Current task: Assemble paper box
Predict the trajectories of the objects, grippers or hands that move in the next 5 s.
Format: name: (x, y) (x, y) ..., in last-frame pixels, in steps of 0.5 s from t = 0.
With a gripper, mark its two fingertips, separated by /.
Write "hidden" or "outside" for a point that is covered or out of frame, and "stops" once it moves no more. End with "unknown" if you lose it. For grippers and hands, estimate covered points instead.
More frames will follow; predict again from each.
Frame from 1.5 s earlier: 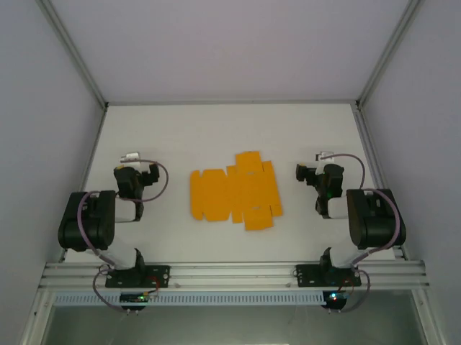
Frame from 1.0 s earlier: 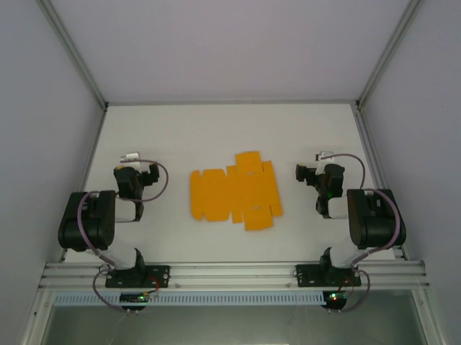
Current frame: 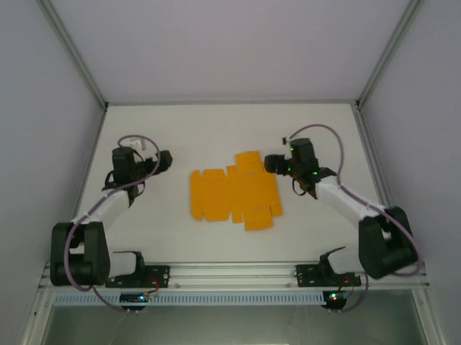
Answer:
orange paper box: (236, 191) (236, 190) (235, 189) (235, 165) (235, 157) (233, 166) (231, 178) (228, 188) (223, 191) (220, 191) (220, 189)
robot's left gripper: (146, 158)/(167, 152) (181, 185)/(198, 179) (205, 185)/(205, 185) (203, 164)/(203, 164) (198, 160)/(198, 160) (197, 162)/(197, 162) (170, 179)/(187, 170) (165, 186)/(185, 178) (184, 169)/(200, 161) (197, 151)/(209, 144) (200, 157)/(207, 155)
robot's right gripper: (268, 157)/(285, 157) (256, 178)/(265, 180) (255, 178)/(265, 181) (271, 169)/(288, 170) (276, 171)/(281, 171) (278, 166)/(279, 165) (272, 171)/(273, 171) (260, 170)/(260, 170) (245, 164)/(245, 164) (240, 161)/(240, 161) (241, 159)/(241, 159)

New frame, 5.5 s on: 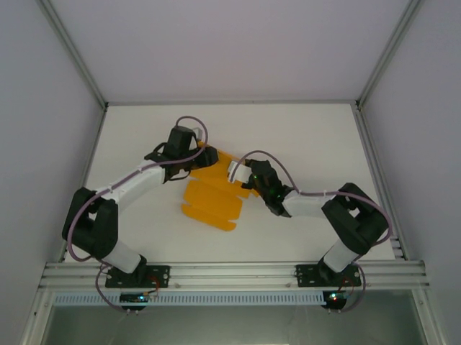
orange paper box: (219, 185) (210, 175) (219, 185) (222, 184) (226, 183) (228, 183) (226, 183) (230, 178) (236, 181) (236, 186) (233, 182)
robot's left gripper: (206, 156)/(217, 154) (214, 149)/(229, 145) (197, 156)/(219, 153) (157, 178)/(180, 171) (173, 179)/(191, 174) (190, 173)/(200, 171) (198, 164)/(201, 164) (201, 162)/(201, 162) (213, 165)/(213, 165) (228, 176)/(229, 176) (226, 174)/(242, 183)
robot's right gripper: (242, 161)/(242, 161) (243, 163)/(243, 162) (246, 161)/(246, 161) (249, 157)/(250, 157) (252, 158)/(252, 158) (251, 157)/(251, 157) (251, 159)/(251, 159) (255, 150)/(255, 150) (258, 151)/(258, 151) (254, 159)/(254, 158) (252, 158)/(252, 157)

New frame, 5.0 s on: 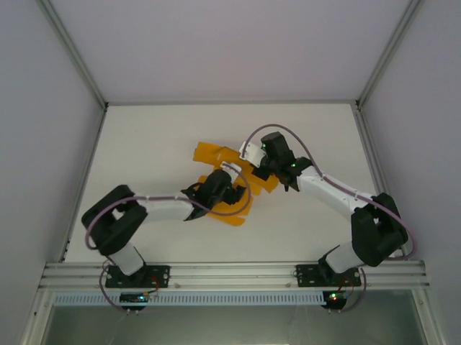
robot's left gripper: (226, 174)/(242, 183) (171, 162)/(195, 162) (150, 169)/(173, 160) (171, 163)/(189, 157) (196, 177)/(208, 177) (205, 169)/(215, 173) (209, 167)/(216, 169) (212, 161)/(213, 161) (206, 163)/(211, 162) (201, 164)/(210, 164) (207, 162)/(207, 162)
robot's right gripper: (252, 158)/(252, 158) (250, 156)/(250, 156) (239, 160)/(239, 160) (238, 158)/(238, 158) (241, 158)/(241, 158) (242, 158)/(242, 158) (240, 159)/(240, 159) (241, 158)/(241, 158) (239, 159)/(239, 158) stops

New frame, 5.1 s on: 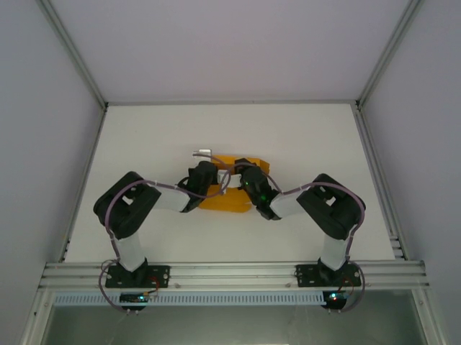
orange paper box: (230, 182) (228, 182) (221, 180) (220, 182) (221, 183) (221, 182) (221, 181) (216, 182) (214, 178) stops
robot's left gripper: (207, 161)/(208, 161) (204, 163)/(205, 163) (197, 160)/(197, 160) (197, 165)/(198, 165) (199, 169)/(200, 169) (201, 167)/(202, 167) (195, 164)/(195, 164) (191, 166)/(192, 166) (187, 163)/(188, 163) stops
robot's right gripper: (236, 159)/(236, 159) (235, 161)/(235, 158) (241, 166)/(255, 145) (257, 148)/(284, 139) (239, 165)/(262, 157) (232, 158)/(256, 151) (252, 159)/(277, 157) (256, 171)/(280, 170) (256, 171)/(279, 168) (245, 176)/(267, 167) (247, 173)/(269, 162)

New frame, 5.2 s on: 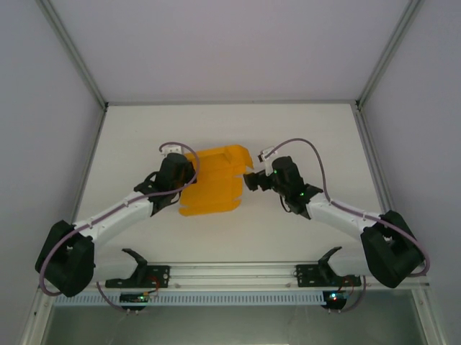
orange paper box: (212, 179) (213, 182) (213, 183) (211, 180) (212, 181) (212, 182) (217, 181) (222, 176) (226, 175) stops
robot's left gripper: (187, 163)/(188, 162) (190, 165)/(191, 165) (191, 166)/(192, 166) (188, 165)/(189, 164) (190, 163)/(191, 163) (193, 164)/(194, 164) (195, 167)/(196, 167) (198, 165)/(199, 165) (203, 163)/(203, 163) stops
robot's right gripper: (247, 171)/(269, 160) (235, 161)/(257, 148) (220, 166)/(242, 152) (244, 167)/(267, 152) (264, 159)/(278, 152) (242, 164)/(248, 157) (228, 170)/(235, 164) (236, 155)/(236, 155) (243, 151)/(244, 151) (241, 152)/(249, 150) (237, 153)/(243, 151)

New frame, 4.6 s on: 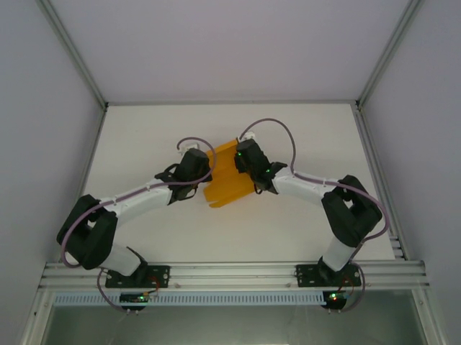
orange paper box: (228, 172) (227, 174) (228, 172) (231, 172) (227, 175) (222, 177) (216, 190) (213, 205) (215, 201) (217, 197) (223, 196)
robot's left gripper: (203, 165)/(204, 164) (202, 165)/(203, 165) (203, 162)/(204, 161) (208, 161)/(209, 161) (202, 167)/(203, 167) (198, 166)/(199, 166) (214, 170)/(214, 170) (220, 187)/(220, 188) (227, 179)/(227, 180) (230, 169)/(231, 179) (234, 156)/(239, 182)
robot's right gripper: (241, 152)/(248, 150) (238, 153)/(241, 152) (243, 147)/(244, 147) (248, 147)/(250, 147) (239, 156)/(251, 150) (228, 169)/(250, 154) (275, 175)/(301, 174) (288, 186)/(314, 189) (292, 184)/(316, 189) (291, 184)/(315, 188) (289, 182)/(313, 185)

